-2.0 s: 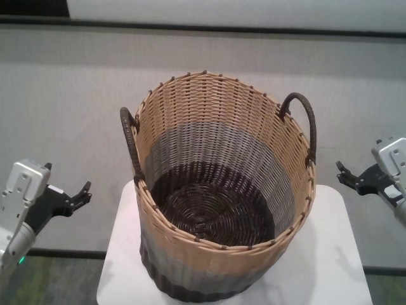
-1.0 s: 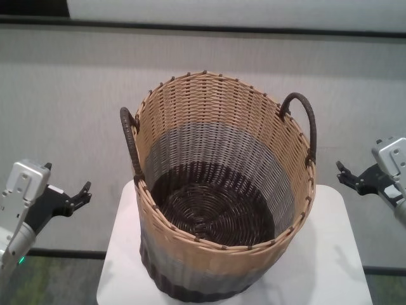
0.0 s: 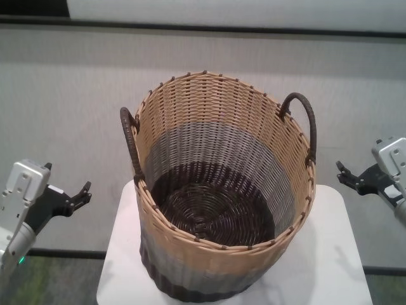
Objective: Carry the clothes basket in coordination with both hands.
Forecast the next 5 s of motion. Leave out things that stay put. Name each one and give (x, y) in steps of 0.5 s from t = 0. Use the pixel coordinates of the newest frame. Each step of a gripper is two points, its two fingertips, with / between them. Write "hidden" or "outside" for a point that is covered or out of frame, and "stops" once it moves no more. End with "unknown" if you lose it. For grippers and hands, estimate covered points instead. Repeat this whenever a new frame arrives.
robot's right gripper: (339, 166)/(375, 145) (348, 169)/(384, 147) (365, 166)/(402, 145) (346, 156)/(383, 140) (315, 146)/(350, 130) (307, 142)/(342, 128) (308, 142)/(341, 133) (299, 140)/(332, 131) (283, 133)/(315, 123) (277, 129)/(309, 118) (278, 129)/(309, 118)

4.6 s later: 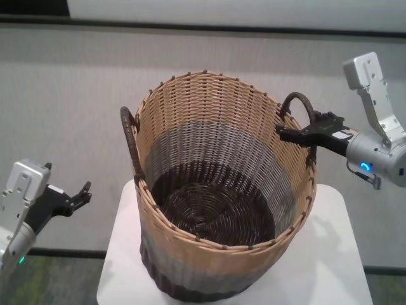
robot's left gripper: (51, 157)/(88, 176) (51, 157)/(88, 176) (48, 155)/(86, 173) (20, 144)/(62, 158) (12, 130)/(57, 143) (64, 124)/(105, 141) (99, 130)/(138, 148) (111, 129)/(149, 146) (115, 124)/(152, 141) (112, 115)/(148, 132) (105, 110)/(142, 127)

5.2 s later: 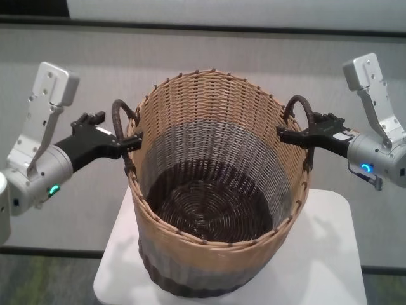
woven wicker clothes basket: (213, 182) (208, 179) (207, 178) (207, 178) (207, 178) (207, 178) (207, 177) (207, 176) (205, 166) (203, 154) (200, 149)
robot's left gripper: (101, 108)/(138, 124) (98, 99)/(135, 115) (103, 94)/(139, 109) (102, 94)/(139, 109) (102, 95)/(138, 110) (105, 96)/(135, 109) (111, 99)/(129, 106) (116, 102)/(122, 105) (119, 95)/(121, 96) (121, 73)/(123, 73) (122, 59)/(123, 60)
robot's right gripper: (278, 130)/(309, 119) (278, 130)/(309, 118) (278, 130)/(309, 118) (278, 130)/(309, 118) (278, 129)/(309, 119) (282, 128)/(305, 120) (288, 126)/(300, 122) (293, 125)/(296, 124) (293, 117)/(294, 117) (292, 104)/(293, 103) (290, 100)/(291, 100)

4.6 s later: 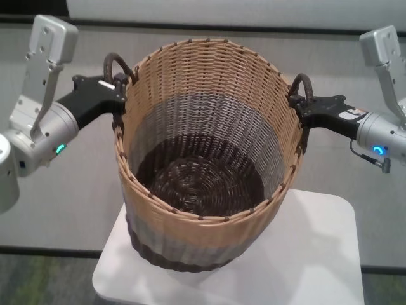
woven wicker clothes basket: (203, 152) (200, 148) (200, 150) (201, 151) (201, 151) (201, 152) (201, 152) (201, 152) (202, 152) (199, 163) (195, 175)
robot's left gripper: (122, 69)/(123, 69) (121, 59)/(123, 59) (122, 60)/(123, 60) (122, 60)/(123, 61) (121, 61)/(123, 61) (121, 61)/(123, 61) (121, 61)/(123, 61) (121, 61)/(123, 61) (121, 61)/(123, 61) (122, 66)/(124, 66) (120, 89)/(121, 90)
robot's right gripper: (291, 102)/(292, 102) (290, 100)/(291, 100) (289, 101)/(290, 100) (290, 101)/(291, 100) (290, 101)/(291, 101) (290, 101)/(291, 101) (289, 101)/(291, 101) (289, 101)/(291, 101) (289, 101)/(291, 101) (287, 105)/(288, 105) (271, 127)/(272, 127)

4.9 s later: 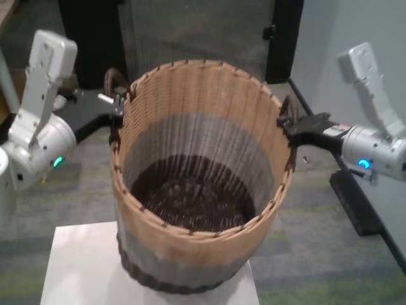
woven wicker clothes basket: (197, 173) (190, 185) (184, 196) (179, 206) (178, 205) stops
robot's left gripper: (121, 84)/(122, 84) (115, 107)/(116, 107) (110, 118)/(111, 119) (108, 131)/(109, 132) (106, 139)/(107, 139) (106, 138)/(107, 139) (104, 136)/(111, 138) (99, 132)/(119, 140) (89, 130)/(121, 142) (72, 131)/(109, 143) (63, 117)/(102, 129)
robot's right gripper: (275, 122)/(276, 121) (259, 145)/(260, 145) (252, 156)/(253, 156) (247, 163)/(248, 163) (245, 166)/(246, 166) (244, 166)/(246, 166) (240, 168)/(248, 164) (234, 170)/(252, 160) (233, 172)/(258, 157) (241, 165)/(268, 151) (251, 149)/(278, 135)

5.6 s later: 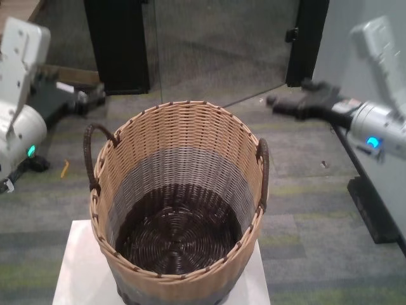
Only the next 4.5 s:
woven wicker clothes basket: (176, 203) (176, 203) (176, 203) (134, 210) (84, 232) (31, 258) (0, 273) hidden hidden hidden
robot's left gripper: (59, 63)/(102, 78) (58, 36)/(103, 53) (58, 41)/(102, 59) (58, 44)/(102, 61) stops
robot's right gripper: (266, 101)/(297, 88) (277, 73)/(309, 61) (275, 76)/(308, 64) stops

